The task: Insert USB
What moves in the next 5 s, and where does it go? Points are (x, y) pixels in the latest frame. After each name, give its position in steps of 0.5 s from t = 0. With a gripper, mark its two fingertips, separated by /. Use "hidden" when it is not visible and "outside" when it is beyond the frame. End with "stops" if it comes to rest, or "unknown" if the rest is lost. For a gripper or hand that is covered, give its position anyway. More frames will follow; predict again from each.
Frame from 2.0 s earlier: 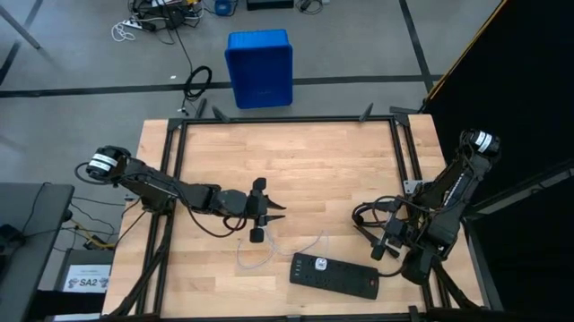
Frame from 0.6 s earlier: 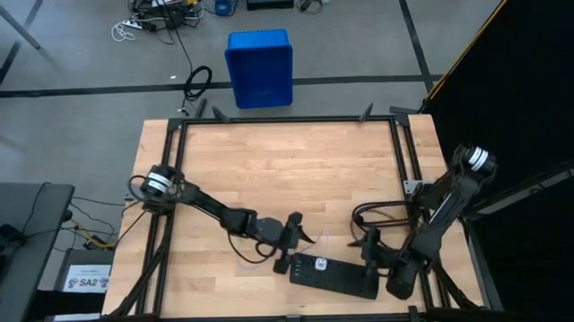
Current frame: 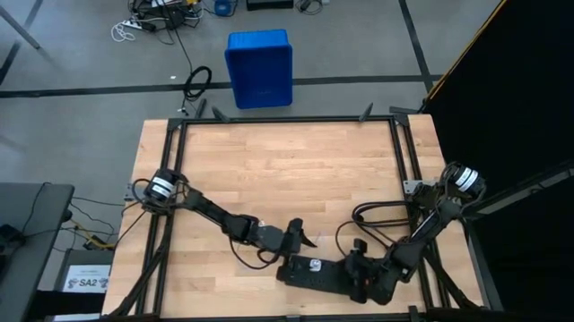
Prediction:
black power strip: (327, 276) (323, 272) (321, 270) (321, 270) (321, 269) (321, 269) stops
white USB charger cube: (315, 265) (311, 260) (309, 259) (309, 258) (309, 257) (309, 256) (308, 255) stops
white USB cable: (276, 247) (273, 243) (272, 241) (271, 241) (271, 240) (270, 239) stops
robot's left gripper: (316, 247)/(313, 266) (314, 249)/(311, 268) (315, 252)/(313, 264) (316, 255)/(315, 262) (316, 251)/(314, 266) (316, 255)/(315, 263) (315, 251)/(314, 259) (315, 251)/(314, 258) (317, 249)/(316, 257) stops
robot's right gripper: (338, 275)/(339, 264) (334, 270)/(335, 259) (332, 268)/(333, 258) stops

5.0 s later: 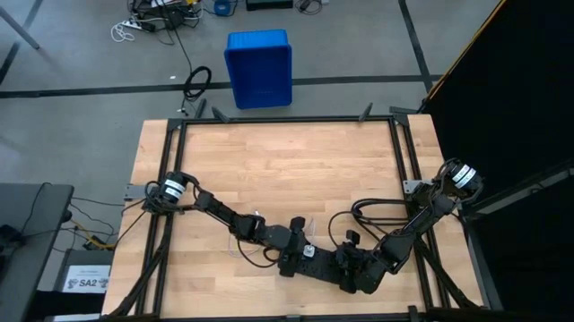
black power strip: (319, 265) (319, 265) (319, 265) (316, 257) (317, 250) stops
white USB charger cube: (309, 250) (309, 250) (309, 241) (304, 233) (300, 231) stops
robot's left gripper: (318, 246)/(317, 254) (319, 247)/(317, 254) (322, 235)/(320, 244) (313, 231)/(312, 240) (304, 226)/(304, 234) stops
robot's right gripper: (331, 265)/(332, 257) (331, 265)/(332, 257) (331, 265)/(332, 257) (327, 258)/(328, 250) (327, 251)/(327, 242) (313, 236)/(315, 225) (301, 231)/(303, 221) (292, 235)/(292, 226) (297, 236)/(298, 228) (296, 229)/(296, 227) (295, 230)/(295, 230)

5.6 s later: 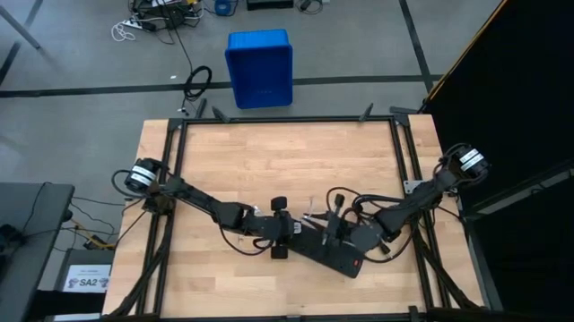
white USB charger cube: (297, 227) (277, 211) (257, 195) (249, 189) (243, 185) stops
white USB cable: (275, 224) (281, 222) (287, 219) (288, 216) stops
robot's left gripper: (300, 225)/(300, 233) (293, 218)/(294, 226) (263, 194)/(265, 199) (260, 194)/(262, 198) (244, 190)/(247, 195) (230, 188)/(235, 198) (259, 182)/(261, 191) (239, 185)/(239, 185) (234, 188)/(234, 188) stops
robot's right gripper: (303, 217)/(303, 217) (317, 203)/(317, 203) (313, 190)/(313, 190) (314, 189)/(316, 185) (320, 198)/(326, 185) (320, 197)/(326, 185) (318, 193)/(322, 183) (333, 182)/(333, 182) (356, 177)/(356, 177) (359, 167)/(359, 167) (357, 167)/(357, 167)

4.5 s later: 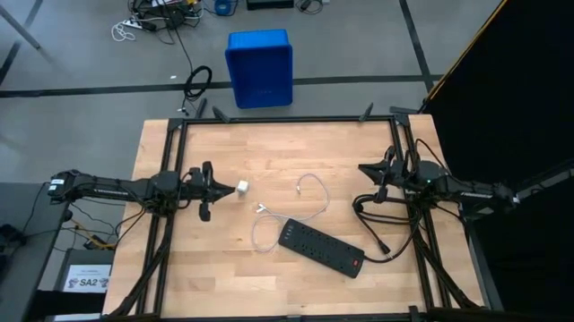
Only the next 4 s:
robot's left gripper: (234, 191)/(234, 191) (234, 192)/(234, 192) (222, 187)/(222, 187) stops

